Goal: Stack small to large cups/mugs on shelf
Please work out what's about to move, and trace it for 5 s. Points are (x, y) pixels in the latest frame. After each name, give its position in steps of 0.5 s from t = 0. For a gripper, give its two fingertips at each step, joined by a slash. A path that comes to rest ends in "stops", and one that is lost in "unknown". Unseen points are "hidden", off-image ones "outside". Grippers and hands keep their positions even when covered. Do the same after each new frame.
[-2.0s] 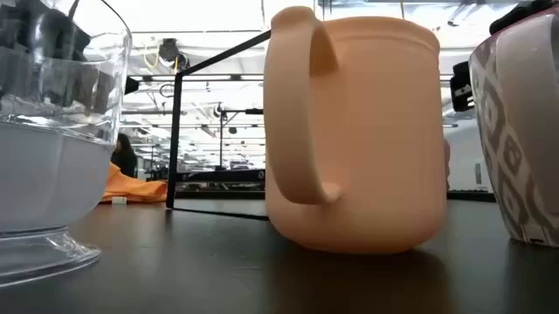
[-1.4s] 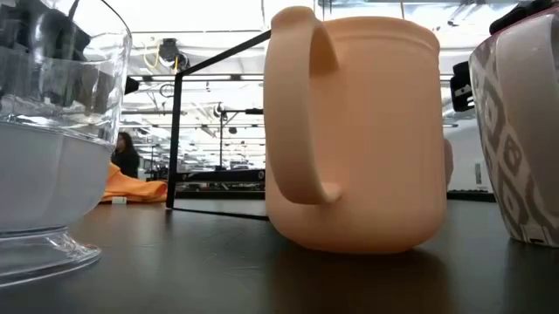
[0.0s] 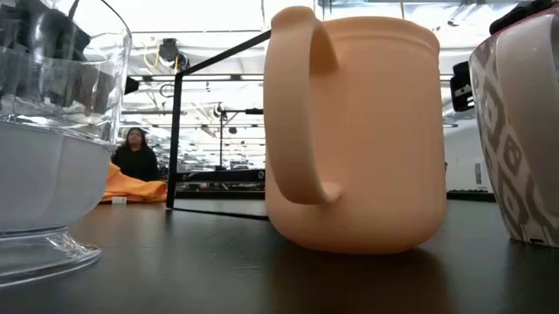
left gripper: (39, 105)/(94, 108) (39, 105)/(94, 108) (39, 105)/(94, 108) (39, 105)/(94, 108) (39, 105)/(94, 108) (39, 105)/(94, 108) (39, 105)/(94, 108) (39, 105)/(94, 108) (36, 104)/(95, 107) (20, 102)/(97, 102) (5, 91)/(101, 87)

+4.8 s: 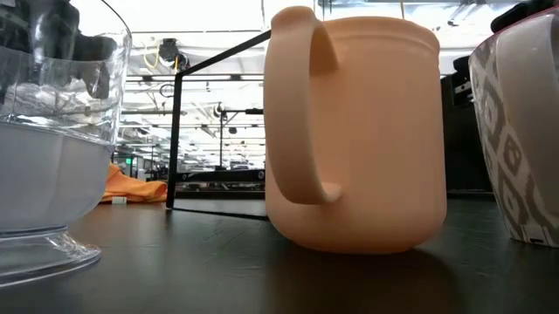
left gripper: (4, 101)/(98, 96) (6, 76)/(106, 73) (9, 52)/(113, 50) (10, 31)/(119, 28) (7, 19)/(111, 8) (4, 13)/(96, 0) outside outside outside outside outside

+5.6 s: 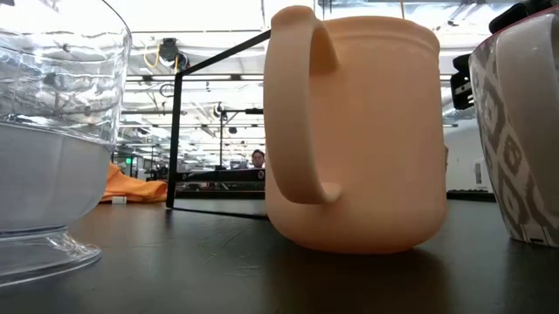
clear footed cup: (44, 136) (44, 136) (44, 136) (44, 136) (44, 136) (44, 136) (44, 136) (44, 136) (44, 136) (43, 134) (38, 121)
left gripper: outside outside (7, 3)/(101, 10) (7, 3)/(103, 9) outside (9, 0)/(107, 7) (39, 2)/(112, 75) (42, 17)/(111, 91) (41, 39)/(108, 110) (32, 80)/(98, 138) (45, 88)/(94, 128)

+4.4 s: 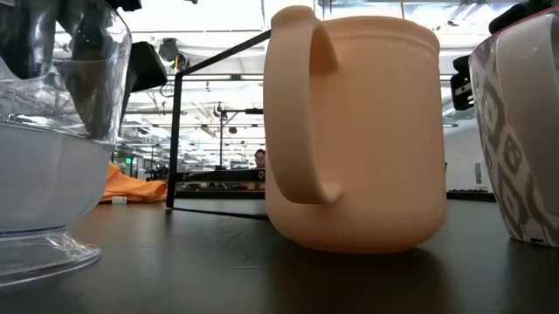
clear footed cup: (44, 136) (39, 124) (34, 111) (39, 111) (55, 57) (64, 18) (95, 11) (147, 0) (141, 0) hidden hidden
left gripper: (30, 78)/(99, 140) (43, 86)/(95, 130) (56, 94)/(91, 120) (74, 108)/(99, 120) (88, 46)/(110, 49) (92, 0)/(114, 0) outside outside outside outside outside

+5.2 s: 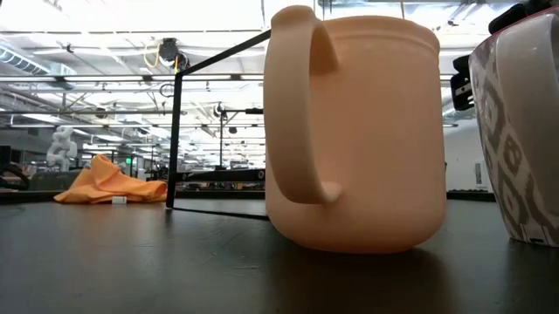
clear footed cup: hidden hidden (244, 0) (259, 0) (279, 12) hidden hidden hidden hidden hidden (285, 129)
left gripper: outside outside outside outside (277, 24)/(287, 24) (288, 70)/(299, 70) (293, 75)/(303, 75) (293, 94)/(303, 94) (294, 91)/(305, 91) (293, 98)/(303, 98) (283, 120)/(293, 120)

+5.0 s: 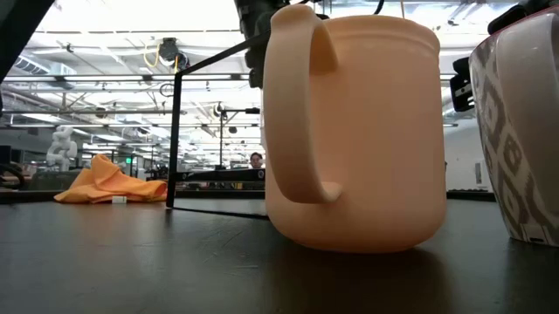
left gripper: (283, 120)/(293, 120) (283, 122)/(298, 122) (276, 124)/(306, 124) (270, 122)/(312, 122) (268, 126)/(313, 126) (270, 129)/(314, 129) (270, 128)/(314, 128) (271, 127)/(314, 127) (271, 128)/(314, 128) (265, 130)/(309, 130) (266, 130)/(310, 130)

